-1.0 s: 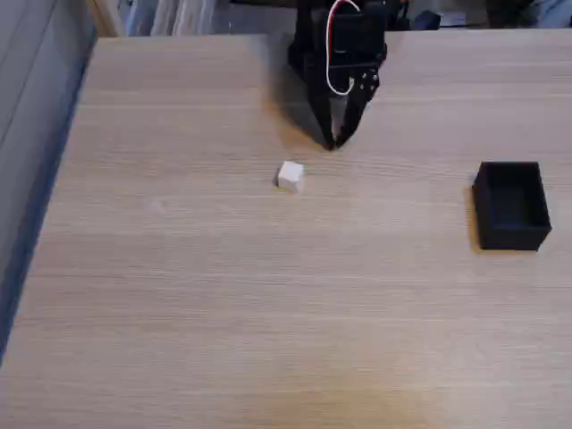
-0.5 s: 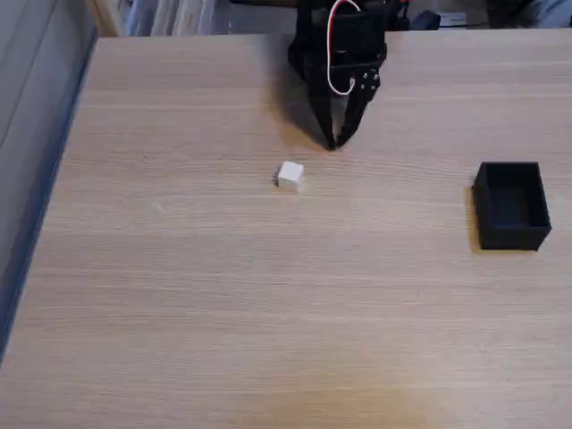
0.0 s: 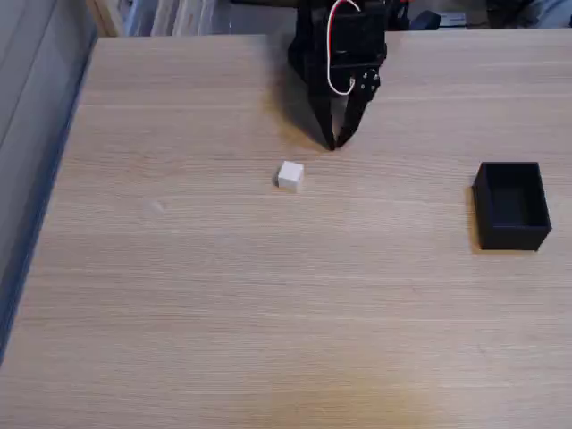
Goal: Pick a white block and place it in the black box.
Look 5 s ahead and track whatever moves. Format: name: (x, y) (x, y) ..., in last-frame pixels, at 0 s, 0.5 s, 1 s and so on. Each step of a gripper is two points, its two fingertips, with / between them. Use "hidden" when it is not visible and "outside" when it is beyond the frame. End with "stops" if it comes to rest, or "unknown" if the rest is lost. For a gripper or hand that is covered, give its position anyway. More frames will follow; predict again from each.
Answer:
gripper: (336, 147)/(336, 147) (334, 147)/(334, 147) (333, 144)/(333, 144) (326, 129)/(326, 129) (302, 140)/(302, 140) (282, 149)/(306, 151) (283, 158)/(314, 159) (276, 166)/(309, 168) (273, 176)/(306, 178) (272, 185)/(305, 187) (271, 185)/(286, 186)

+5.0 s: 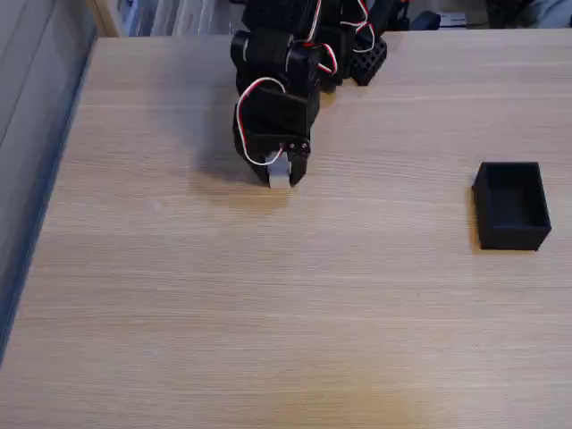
white block: (280, 173) (299, 170) (378, 158) (457, 144) (504, 160) (519, 162) (528, 160) (528, 181) (521, 217) (519, 224) (519, 224)
gripper: (271, 185)/(286, 186) (284, 180)/(299, 179) (370, 171)/(384, 167) (453, 157)/(466, 149) (504, 176)/(517, 168) (508, 191)/(523, 183) (523, 175)/(537, 167) (524, 177)/(550, 165) (442, 163)/(442, 163) (353, 152)/(353, 152) (334, 151)/(334, 151)

